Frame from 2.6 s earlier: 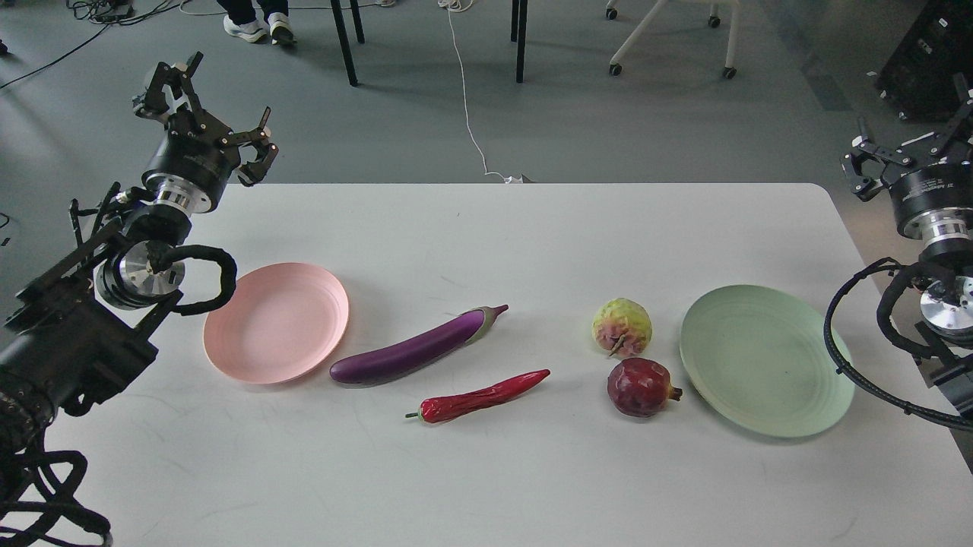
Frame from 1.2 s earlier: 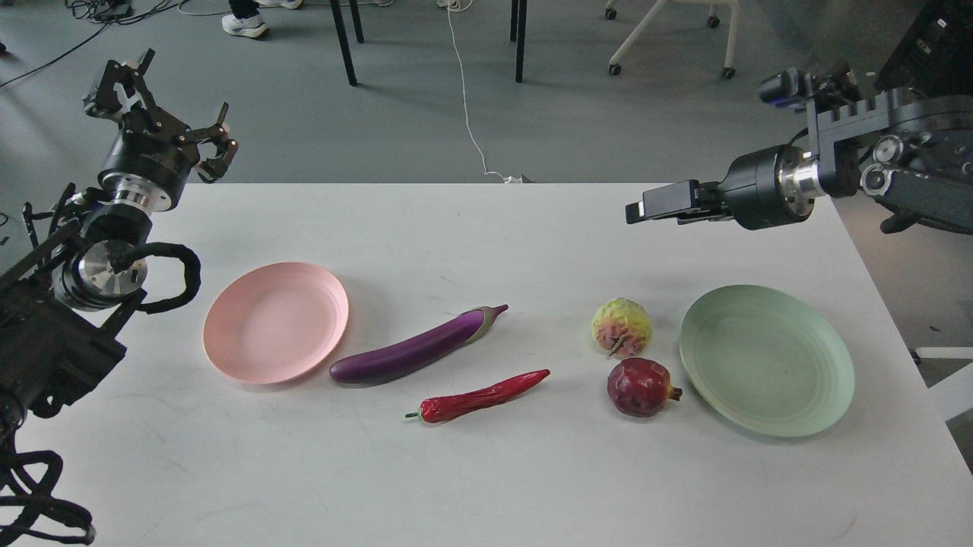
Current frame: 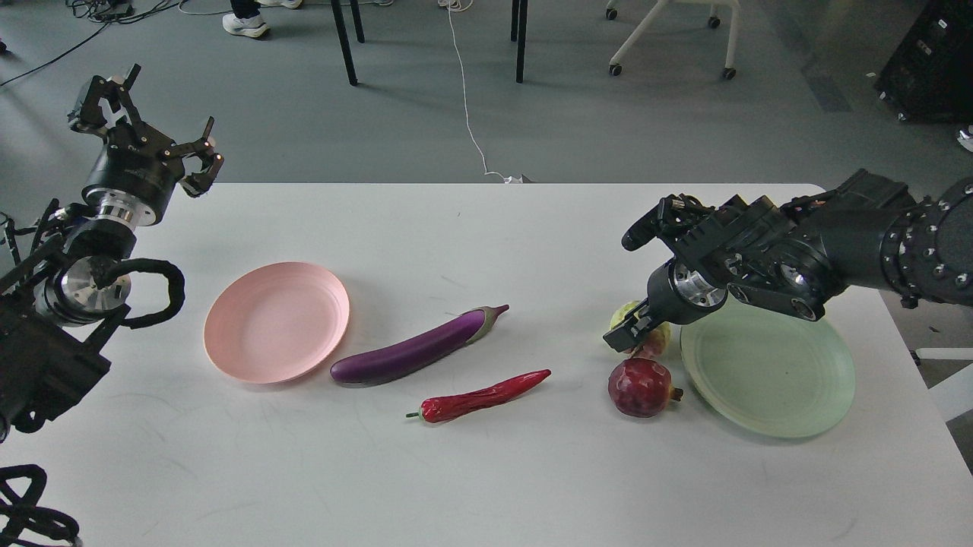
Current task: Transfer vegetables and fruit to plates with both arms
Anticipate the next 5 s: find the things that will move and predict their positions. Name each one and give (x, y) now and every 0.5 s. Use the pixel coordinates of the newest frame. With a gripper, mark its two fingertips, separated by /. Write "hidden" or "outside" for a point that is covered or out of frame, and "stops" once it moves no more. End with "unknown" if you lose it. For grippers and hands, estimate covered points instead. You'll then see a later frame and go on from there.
yellow-green and pink fruit: (638, 328) (719, 308) (801, 327) stops
dark red pomegranate: (640, 387) (640, 387) (640, 387) (640, 387) (640, 387) (668, 370) (738, 346) (751, 352) (757, 357) (764, 366) (756, 354)
robot's left gripper: (134, 69)/(205, 115) (124, 66)/(196, 113) (126, 62)/(198, 109) (109, 55)/(183, 103) (97, 56)/(172, 104) (87, 59)/(162, 107) (78, 53)/(155, 103) (103, 52)/(174, 106) (269, 31)/(296, 101) (453, 257)/(418, 248) (490, 443)/(466, 387)
robot's right gripper: (618, 315)/(641, 296) (742, 307)/(775, 292) (768, 325)/(819, 304) (648, 316)/(688, 290) (611, 394)/(640, 365) (615, 349)/(633, 332) (734, 380)/(769, 344) (717, 268)/(764, 252) (746, 73)/(771, 109) (853, 82)/(823, 143) (861, 105)/(822, 166)

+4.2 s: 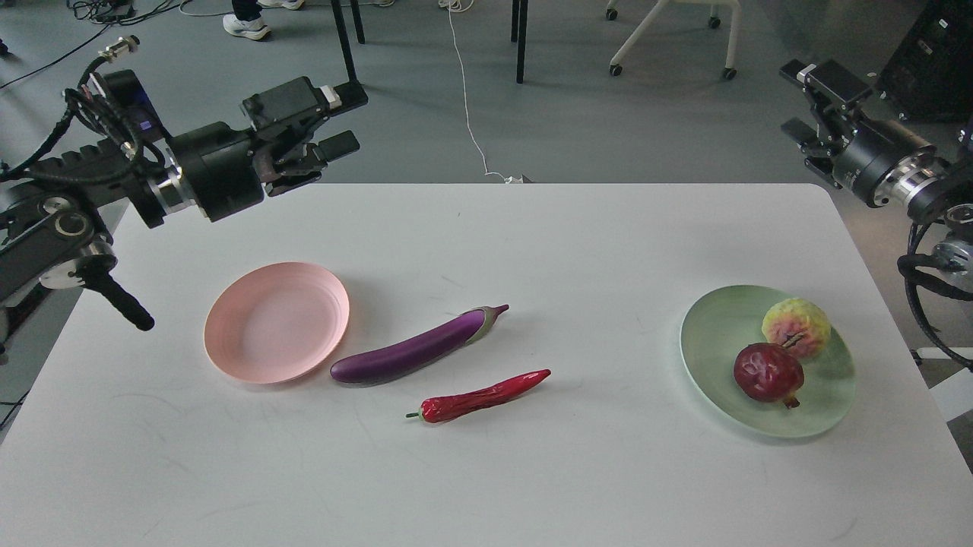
red chili pepper: (479, 398) (479, 398) (479, 398) (478, 397) (455, 376) (356, 333) (288, 313) (278, 315) stops
purple eggplant: (417, 349) (417, 349) (417, 349) (417, 349) (417, 349) (417, 349) (417, 349) (417, 349) (408, 352) (375, 331) (325, 298)
robot's left gripper: (372, 107)/(364, 152) (479, 394)/(447, 350) (497, 426)/(473, 382) (481, 412)/(475, 403) (451, 360)/(448, 355) (319, 306)/(308, 298) (329, 302)/(302, 283) (450, 348)/(432, 326) (436, 361)/(418, 338) (424, 358)/(421, 354) (322, 293)/(315, 287)
robot's right gripper: (790, 69)/(787, 124) (872, 84)/(836, 146) (899, 126)/(839, 178) (899, 126)/(832, 173) (912, 116)/(842, 164) (906, 118)/(837, 165) (910, 118)/(841, 165) (910, 124)/(842, 172) (908, 126)/(841, 174) (910, 123)/(842, 171) (924, 121)/(855, 169)

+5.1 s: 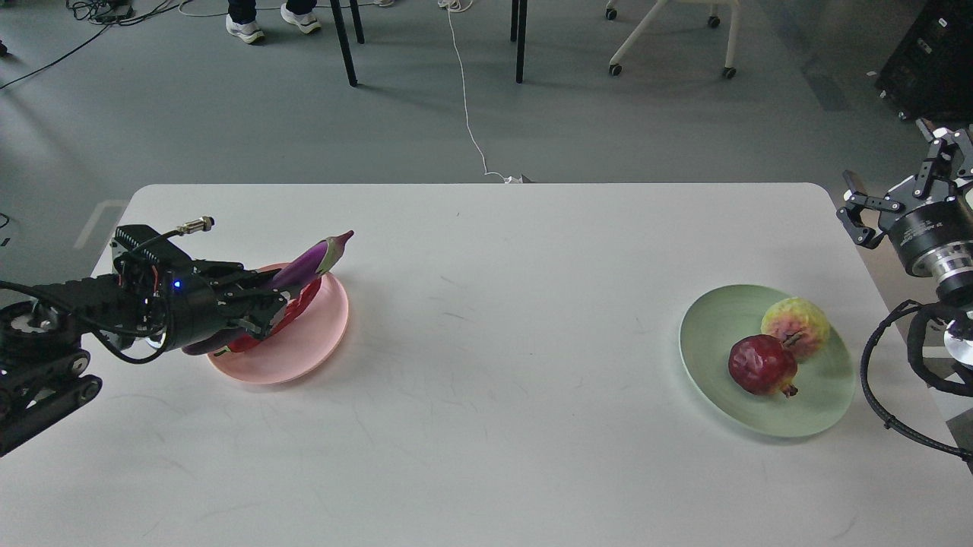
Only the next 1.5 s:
purple eggplant: (268, 296) (264, 316) (282, 327) (284, 330)
robot's left gripper: (291, 294)/(283, 289) (294, 312)/(282, 304) (320, 317)/(280, 293) (282, 158)/(249, 183)
robot's right gripper: (918, 122)/(849, 170) (921, 117)/(852, 165) (920, 117)/(851, 166) (957, 86)/(877, 134)

